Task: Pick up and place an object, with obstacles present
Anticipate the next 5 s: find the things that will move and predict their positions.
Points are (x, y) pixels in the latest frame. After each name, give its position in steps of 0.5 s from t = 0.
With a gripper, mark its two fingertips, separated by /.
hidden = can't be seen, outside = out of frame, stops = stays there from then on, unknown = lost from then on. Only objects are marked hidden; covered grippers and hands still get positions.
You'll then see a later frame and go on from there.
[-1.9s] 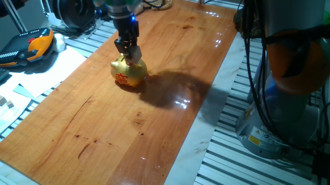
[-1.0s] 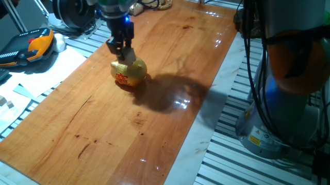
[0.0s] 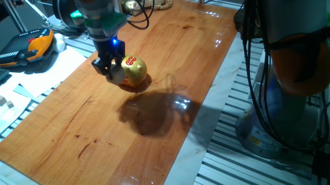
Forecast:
small wooden cube: (115, 75) (115, 77) (114, 78) (114, 78) (114, 81) (114, 85) (114, 88) (114, 92) (114, 95) (115, 96) (116, 99)
black robot gripper: (110, 79)/(119, 69) (110, 81)/(119, 71) (110, 82)/(118, 71) (110, 82)/(118, 72) (110, 85)/(118, 74) (110, 89)/(118, 78) (109, 93)/(117, 82) (109, 97)/(117, 86) (109, 100)/(117, 88) (110, 102)/(118, 90) (111, 104)/(119, 93)

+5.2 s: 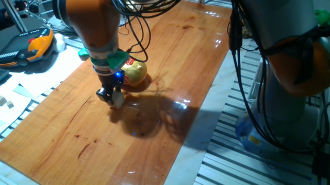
black robot gripper: (111, 105)/(119, 94) (111, 105)/(119, 94) (112, 105)/(120, 94) (110, 104)/(120, 92) (109, 101)/(120, 88) (110, 89)/(118, 80) (115, 73)/(118, 70) (118, 65)/(120, 64) (121, 61)/(123, 60) (122, 58)/(124, 57) (123, 57)/(125, 55)

